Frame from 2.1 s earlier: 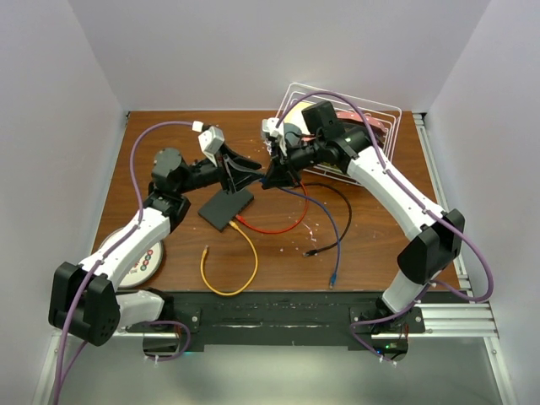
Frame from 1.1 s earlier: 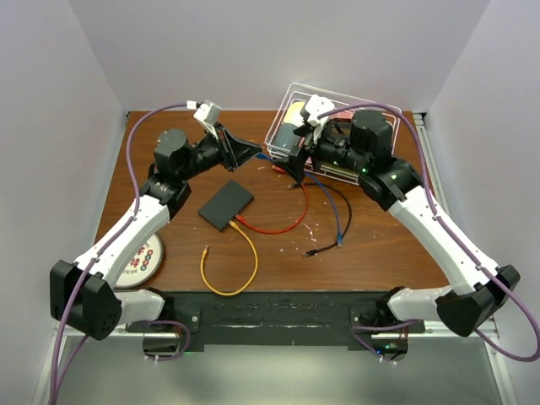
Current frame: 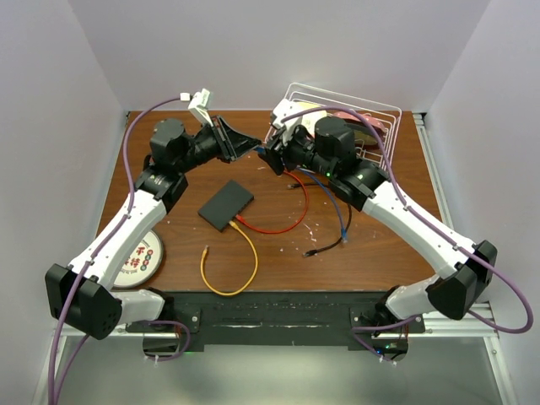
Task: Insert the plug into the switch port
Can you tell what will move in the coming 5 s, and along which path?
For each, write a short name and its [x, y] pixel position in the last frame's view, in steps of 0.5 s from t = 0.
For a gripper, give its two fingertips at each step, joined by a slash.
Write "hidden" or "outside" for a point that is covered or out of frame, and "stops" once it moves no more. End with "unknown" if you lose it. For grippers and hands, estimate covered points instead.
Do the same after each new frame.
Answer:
blue ethernet cable: [319, 181] [308, 189] [297, 205] [296, 200] [300, 216] [314, 226] [321, 232] [318, 239] [315, 239] stops
robot's left gripper: [259, 140]/[260, 140] [259, 138]/[259, 138] [255, 138]/[262, 138] [227, 136]/[242, 134] [205, 162]/[222, 154] [206, 186]/[222, 178] [210, 195]/[224, 189] [213, 198]/[223, 194] stops
robot's right gripper: [260, 153]/[272, 137] [259, 150]/[261, 148] [259, 148]/[260, 148] [261, 149]/[262, 149] [255, 171]/[255, 170] [253, 198]/[254, 198] [254, 210]/[254, 210] [253, 215]/[254, 215] stops

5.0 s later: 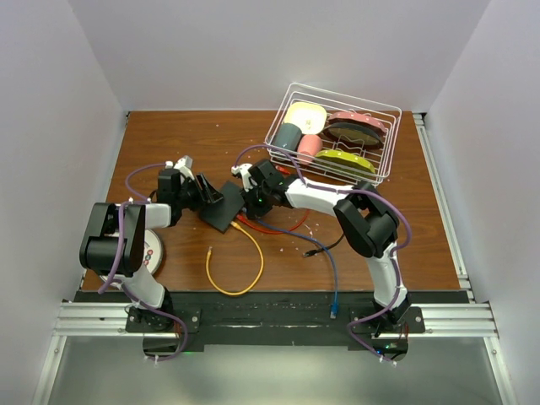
robot's left gripper: [212, 199]/[222, 195] [211, 199]/[221, 195] [212, 199]/[222, 196] [214, 199]/[223, 197] [214, 198]/[224, 196] [214, 194]/[227, 191] [214, 199]/[229, 195] [200, 171]/[223, 168] [200, 162]/[223, 161] [198, 162]/[221, 161] [200, 166]/[223, 165]
robot's right gripper: [250, 215]/[250, 215] [249, 215]/[249, 214] [248, 215]/[249, 215] [247, 212]/[247, 212] [247, 211]/[248, 210] [247, 211]/[248, 210] [241, 218]/[248, 209] [232, 201]/[249, 180] [254, 180]/[280, 164] [296, 168]/[326, 163] [333, 196]/[351, 198]

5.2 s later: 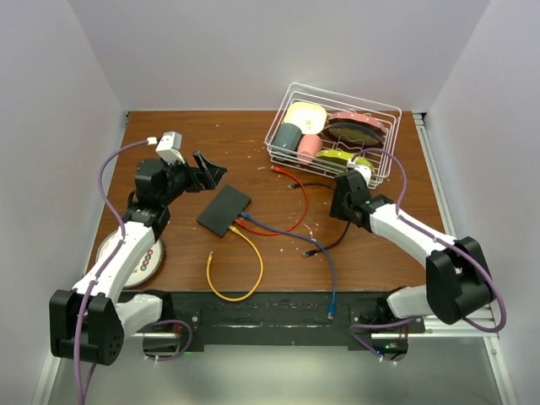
blue ethernet cable: [310, 240] [310, 240] [310, 240] [311, 239] [313, 237] [313, 237] [313, 237] [313, 237] [314, 236] [315, 235] [315, 226]
black ethernet cable: [349, 213] [346, 212] [336, 209] [330, 209] [328, 208] [328, 208] [328, 208] [328, 208] [329, 203] [327, 194] [326, 169]
robot's left gripper: [202, 170]/[224, 169] [206, 174]/[227, 174] [208, 176]/[229, 176] [211, 177]/[231, 178] [228, 184]/[245, 187] [229, 186]/[246, 188] [240, 173]/[256, 173] [259, 181]/[276, 185] [267, 183]/[272, 184] [268, 185]/[268, 185] [249, 147]/[249, 147]
robot's right gripper: [335, 211]/[347, 213] [330, 232]/[344, 235] [331, 233]/[334, 234] [325, 230]/[325, 230] [331, 202]/[331, 202] [294, 195]/[319, 194] [280, 189]/[304, 185] [290, 181]/[317, 176] [296, 185]/[323, 181] [297, 184]/[324, 180] [295, 182]/[321, 176]

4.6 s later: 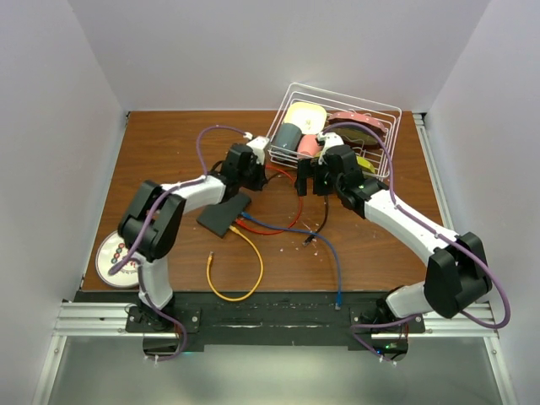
blue ethernet cable: [315, 235] [315, 223] [316, 215] stops
black ethernet cable: [326, 193] [326, 160] [335, 153] [343, 172] [343, 177] [341, 186] [335, 196] [331, 202] [327, 208] stops
robot's left gripper: [265, 180]/[265, 180] [245, 140]/[245, 140] [265, 146]/[265, 146] [274, 160]/[274, 160] [273, 164]/[273, 164] [276, 169]/[276, 169] [276, 167]/[276, 167] [254, 151]/[269, 165] [246, 145]/[258, 164] [268, 168]/[270, 176] [270, 172]/[271, 174]
robot's right gripper: [296, 184]/[323, 180] [296, 180]/[322, 172] [296, 162]/[321, 143] [275, 177]/[292, 158] [272, 180]/[283, 155] [269, 184]/[278, 162] [278, 176]/[279, 175] [278, 172]/[278, 171] [273, 181]/[274, 180] stops

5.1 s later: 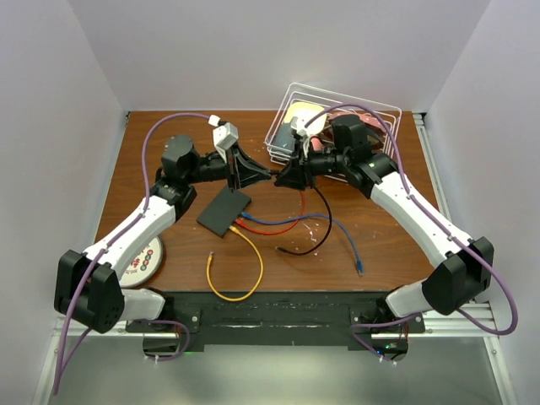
black ethernet cable: [327, 208] [332, 196] [333, 203] [333, 207] [333, 209] [333, 211] [311, 221] [311, 216] [311, 215] [303, 231] [295, 246]
robot's left gripper: [270, 172]/[271, 174] [271, 165]/[272, 165] [270, 167]/[270, 167] [270, 171]/[270, 172] [270, 172]/[270, 173] [270, 172]/[270, 172] [269, 171]/[270, 172] [248, 159]/[261, 164] [217, 140]/[239, 142] [210, 163]/[234, 162] [206, 194]/[229, 190]
robot's right gripper: [275, 183]/[277, 177] [287, 167]/[307, 141] [271, 175]/[286, 155] [270, 176]/[283, 157] [273, 176]/[283, 161] [273, 173]/[278, 166] [276, 171]/[277, 170] [280, 166]/[281, 165] [278, 168]/[278, 167] [267, 181]/[268, 180] [265, 196]/[266, 195]

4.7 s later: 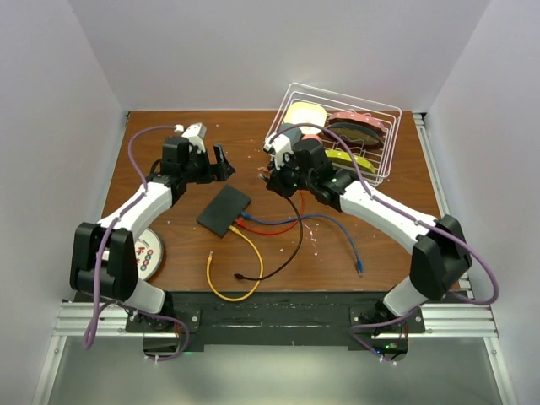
black ethernet cable: [300, 236] [292, 251] [289, 258] [286, 258] [282, 254] [280, 254] [278, 253] stops
robot's left gripper: [209, 172]/[232, 170] [205, 196]/[227, 193] [207, 196]/[227, 193] [210, 197]/[229, 194] [211, 197]/[229, 195] stops
robot's right gripper: [269, 185]/[270, 185] [264, 203]/[264, 203] [265, 217]/[265, 216] [259, 213]/[259, 213] [261, 213]/[262, 213] [258, 213]/[259, 213] [257, 213]/[258, 213] stops

